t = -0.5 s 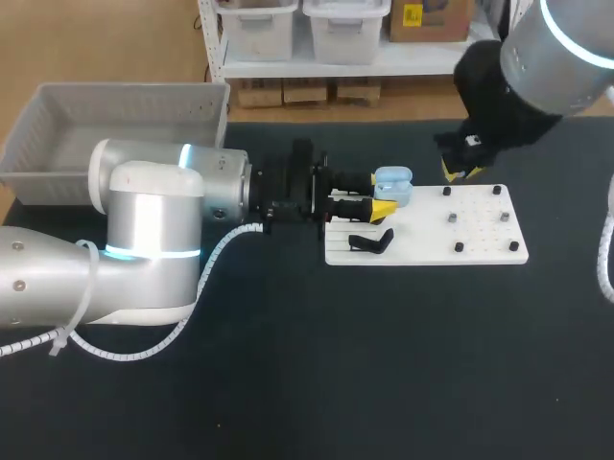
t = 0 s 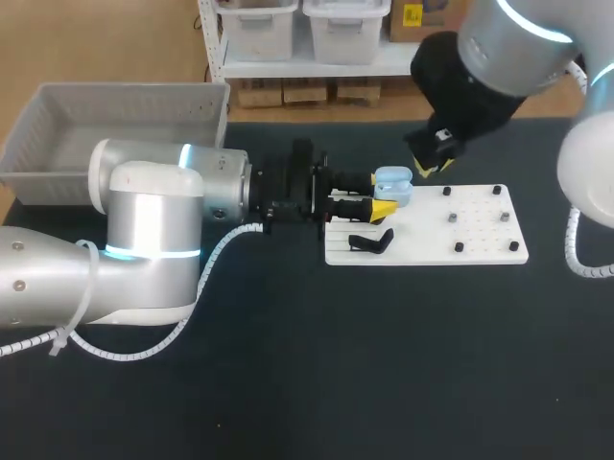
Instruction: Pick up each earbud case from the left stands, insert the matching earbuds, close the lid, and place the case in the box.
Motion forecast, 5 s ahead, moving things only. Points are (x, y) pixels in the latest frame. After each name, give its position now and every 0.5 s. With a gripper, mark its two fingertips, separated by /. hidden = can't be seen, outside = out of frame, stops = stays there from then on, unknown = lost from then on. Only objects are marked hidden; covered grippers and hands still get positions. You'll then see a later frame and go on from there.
light blue earbud: (431, 172) (420, 175) (410, 178) (399, 181) (394, 183) (394, 184) (394, 185) (393, 185) (389, 186) stops
robot's right gripper: (425, 171)/(435, 166) (420, 176)/(429, 172) (406, 177)/(414, 172) (391, 180)/(398, 173) (387, 178)/(393, 171) (387, 183)/(392, 176) (386, 183)/(392, 176) (385, 184)/(390, 177) (382, 186)/(388, 179) (374, 189)/(392, 167) (395, 153)/(443, 124)

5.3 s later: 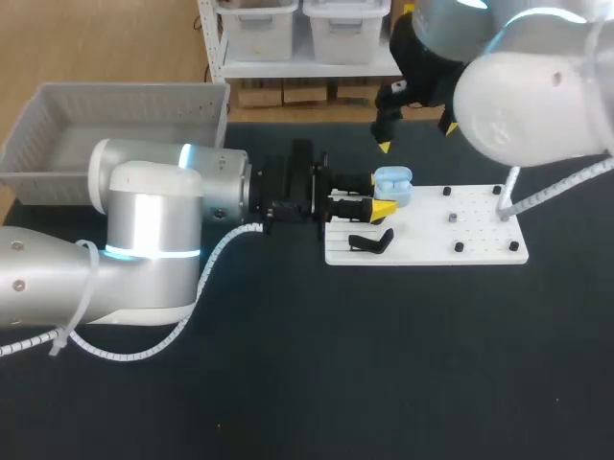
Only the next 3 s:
light blue earbud case: (392, 188) (392, 188) (389, 187) (386, 187) (329, 164) (224, 128) (170, 112)
robot's left gripper: (394, 191)/(395, 204) (394, 191)/(395, 204) (394, 191)/(395, 204) (392, 188)/(393, 201) (339, 162)/(341, 176) (223, 128)/(228, 141) (162, 110)/(168, 121)
robot's right gripper: (387, 147)/(443, 131) (384, 162)/(442, 150) (391, 174)/(449, 160) (410, 129)/(465, 117) (436, 136)/(487, 125) stops

